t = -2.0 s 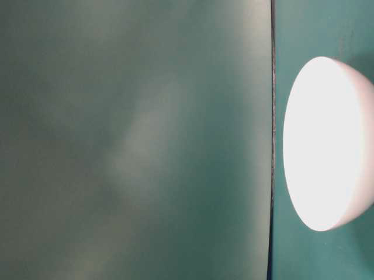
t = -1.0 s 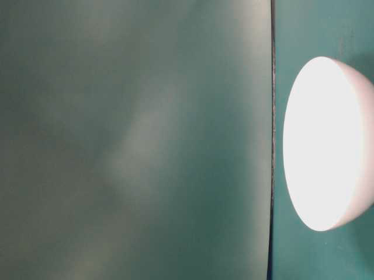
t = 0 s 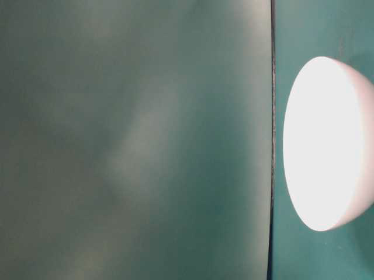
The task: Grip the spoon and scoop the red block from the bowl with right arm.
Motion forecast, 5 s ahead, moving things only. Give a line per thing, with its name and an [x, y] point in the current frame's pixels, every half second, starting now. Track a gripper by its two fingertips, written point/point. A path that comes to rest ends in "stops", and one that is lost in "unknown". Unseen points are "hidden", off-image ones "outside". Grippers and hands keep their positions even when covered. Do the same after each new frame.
red plastic spoon: hidden hidden hidden hidden hidden [338, 10] [211, 29] [146, 67] [188, 95] [268, 69] [303, 80]
robot's right gripper: outside outside outside outside outside outside outside outside/[125, 8] [110, 64]/[149, 53] [204, 32]/[214, 27] [262, 39]/[254, 41]

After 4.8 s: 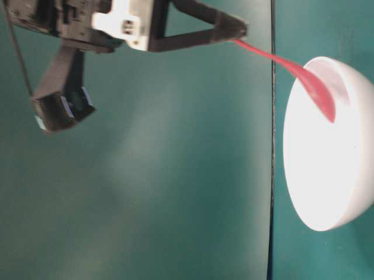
red plastic spoon: [296, 71] [317, 98] [320, 112] [323, 103] [328, 106] [325, 126] [320, 149] [311, 164] [294, 155] [233, 122] [166, 111]
small red block: hidden hidden [355, 175] [358, 163] [356, 167] [347, 185] [337, 203] [328, 211] [307, 201] [234, 161] [165, 152]
white bowl: [333, 143] [333, 143] [333, 143] [333, 143] [333, 143] [333, 145] [332, 149] [331, 155] [332, 146] stops
robot's right gripper: [244, 33]/[240, 34] [271, 66]/[262, 66] [280, 76]/[269, 76] [283, 68]/[271, 70] [293, 69]/[279, 71] [294, 92]/[280, 91] [289, 108]/[276, 104] [279, 131]/[268, 125] [260, 120]/[252, 115] [210, 55]/[211, 59] [127, 37]/[140, 45]

